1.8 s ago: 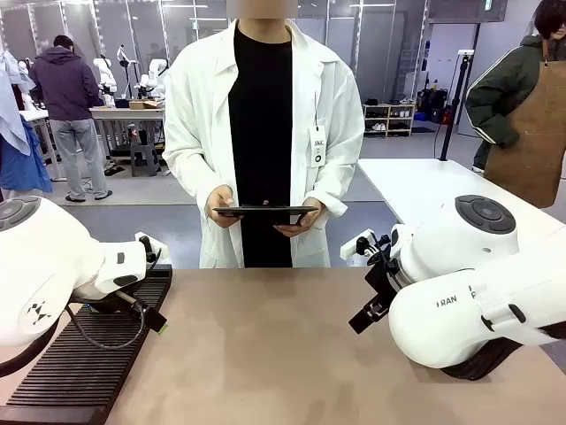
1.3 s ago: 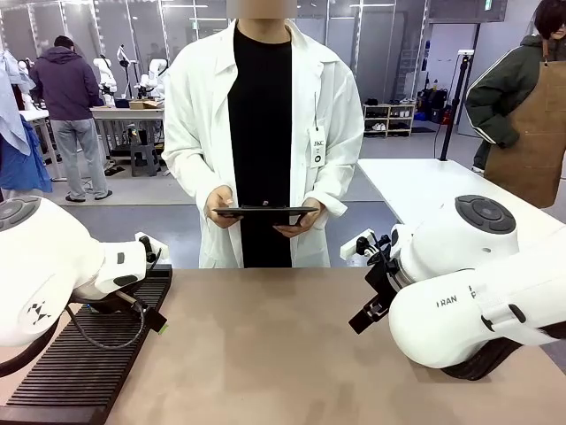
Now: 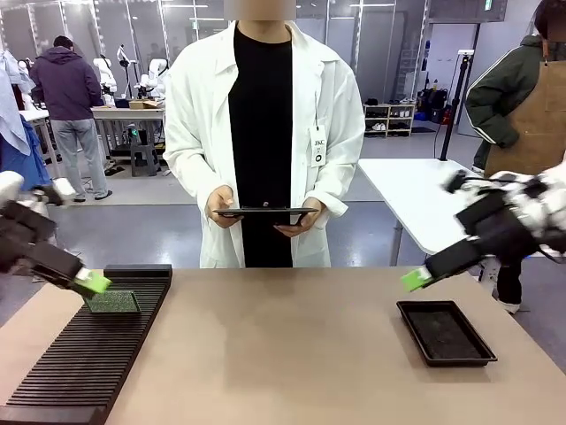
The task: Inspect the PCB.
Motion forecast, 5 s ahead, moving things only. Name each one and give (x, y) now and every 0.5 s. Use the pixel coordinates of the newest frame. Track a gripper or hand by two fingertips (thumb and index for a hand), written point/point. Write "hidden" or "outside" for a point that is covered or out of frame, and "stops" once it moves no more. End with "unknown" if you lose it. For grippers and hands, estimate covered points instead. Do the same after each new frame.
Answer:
robot's left gripper: (97, 286)/(92, 292) outside/(15, 276) outside outside outside outside outside (49, 240)/(37, 242) (68, 294)/(65, 267) (78, 306)/(82, 272) (79, 310)/(83, 276)
robot's right gripper: (425, 283)/(413, 282) (479, 267)/(486, 239) (516, 280)/(536, 247) (522, 288)/(541, 254) stops

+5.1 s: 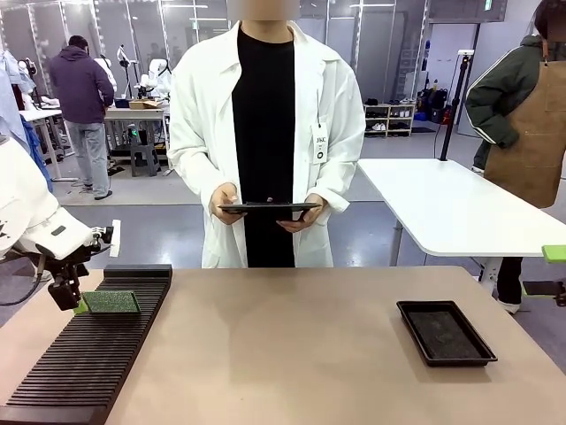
green circuit board: (111, 302) (111, 302) (111, 302) (111, 302) (110, 301) (110, 300) (101, 298) (95, 300) (95, 300) (98, 293) (121, 248)
robot's left gripper: (79, 310)/(83, 276) (77, 316)/(94, 282) (81, 314)/(97, 283) (87, 312)/(95, 296) (88, 312)/(91, 306) (91, 306)/(92, 305) (80, 305)/(81, 304) (68, 312)/(68, 311) (80, 321)/(80, 320) (79, 317)/(79, 317) (109, 257)/(110, 258)

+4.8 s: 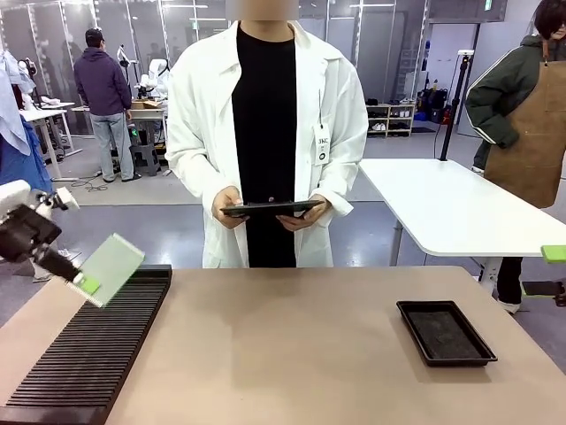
green circuit board: (106, 270) (144, 214) (176, 187) stops
black clipboard with paper: (272, 208) (279, 204) (264, 208) (263, 206) (269, 206) (278, 205) (287, 203) (282, 200) (274, 197) (269, 197) (281, 195)
hand on the left: (239, 203)/(249, 217) (249, 197)/(256, 212) (230, 206)/(242, 213) (229, 204)/(239, 214) (223, 202)/(232, 212) (197, 194)/(207, 203) (163, 183)/(172, 192) (163, 181)/(173, 195) (172, 181)/(183, 201) stops
hand on the right: (309, 202)/(276, 216) (316, 198)/(285, 215) (297, 196)/(275, 212) (290, 195)/(285, 211) (296, 195)/(301, 213) (302, 193)/(310, 211) (305, 189)/(315, 208) (299, 186)/(308, 205) (289, 183)/(296, 203) (285, 182)/(293, 202) (293, 182)/(300, 201)
robot's left gripper: (96, 286)/(96, 286) (146, 220)/(146, 221) (177, 193)/(178, 194) stops

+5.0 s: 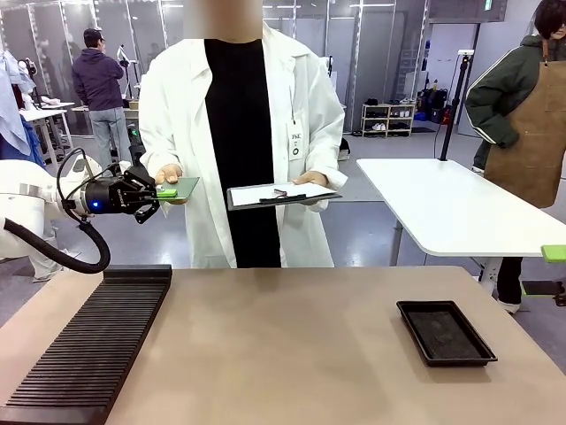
green circuit board: (176, 188) (188, 181) (208, 174) (238, 168) (268, 162) (285, 162) (288, 155) (287, 142) (287, 153) (300, 152) (309, 137)
black clipboard with paper: (281, 195) (283, 198) (283, 199) (284, 197) (285, 196) (290, 199) (291, 198) (288, 193) (293, 191) (298, 191) (304, 195)
hand on the left: (172, 181)/(184, 201) (185, 173)/(193, 193) (204, 165)/(210, 183) (227, 160)/(235, 174) (251, 154)/(260, 166) (266, 156)/(276, 164) (272, 151)/(276, 156) (272, 135)/(277, 146) (267, 142)/(271, 154) (272, 142)/(282, 150) (281, 132)/(290, 142)
hand on the right: (293, 182)/(300, 201) (299, 185)/(307, 202) (303, 186)/(311, 203) (306, 185)/(311, 203) (308, 185)/(312, 204) (311, 186)/(317, 207) (311, 186)/(317, 208) (309, 184)/(313, 205) (313, 182)/(314, 202) (318, 182)/(318, 201) (323, 184)/(323, 204)
robot's left gripper: (177, 194)/(177, 195) (174, 186)/(178, 203) (172, 181)/(177, 211) (171, 181)/(177, 216) (168, 181)/(175, 217) (124, 179)/(134, 217) outside/(20, 231) outside outside stops

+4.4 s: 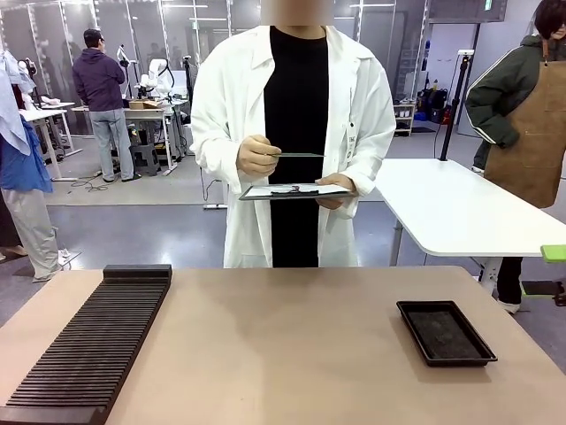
green circuit board: (298, 155) (307, 140) (316, 126) (322, 124) (313, 172) (323, 189) (337, 192) (343, 192) (345, 195) stops
black clipboard with paper: (296, 190) (303, 194) (309, 198) (312, 201) (304, 203) (305, 205) (311, 204) (316, 204) stops
hand on the left: (270, 144)/(280, 151) (279, 134)/(288, 144) (289, 123)/(296, 136) (298, 124)/(304, 137) (304, 167)/(309, 177) (315, 184)/(318, 192) (327, 187)/(329, 195) (332, 187)/(333, 196) (334, 189)/(333, 199) (334, 191)/(331, 202) (333, 191)/(329, 204)
hand on the right: (317, 182)/(317, 200) (322, 184)/(322, 203) (327, 186)/(327, 206) (329, 188)/(329, 209) (317, 191)/(317, 211) (320, 193)/(320, 213) (329, 192)/(328, 213) (334, 191)/(332, 214) stops
robot's right gripper: (522, 288)/(542, 254) (522, 288)/(542, 254) (522, 288)/(542, 254) (522, 288)/(542, 254) (522, 288)/(542, 254) (522, 288)/(542, 254) (522, 288)/(542, 254) (486, 278)/(498, 240) (433, 240)/(439, 195) (383, 216)/(382, 168) (351, 220)/(352, 171)

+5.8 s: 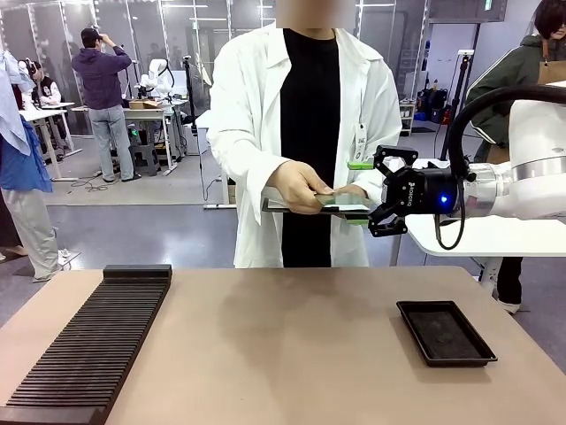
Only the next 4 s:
black clipboard with paper: (317, 205) (317, 205) (317, 205) (316, 206) (315, 206) (311, 207) (307, 207) (297, 207) (293, 207)
hand on the left: (333, 192)/(327, 205) (333, 193)/(327, 206) (332, 193)/(326, 206) (328, 192)/(323, 206) (325, 192)/(320, 205) (325, 192)/(320, 205) (324, 192)/(320, 205) (309, 174)/(317, 212) (293, 168)/(310, 215)
hand on the right: (334, 190)/(333, 214) (334, 190)/(333, 214) (333, 190)/(333, 214) (330, 191)/(332, 214) (327, 191)/(330, 214) (326, 191)/(327, 214) (323, 190)/(324, 213) (312, 190)/(315, 212) (305, 191)/(312, 212)
robot's right gripper: (346, 216)/(349, 167) (343, 211)/(345, 173) (343, 205)/(344, 180) (335, 197)/(335, 195) stops

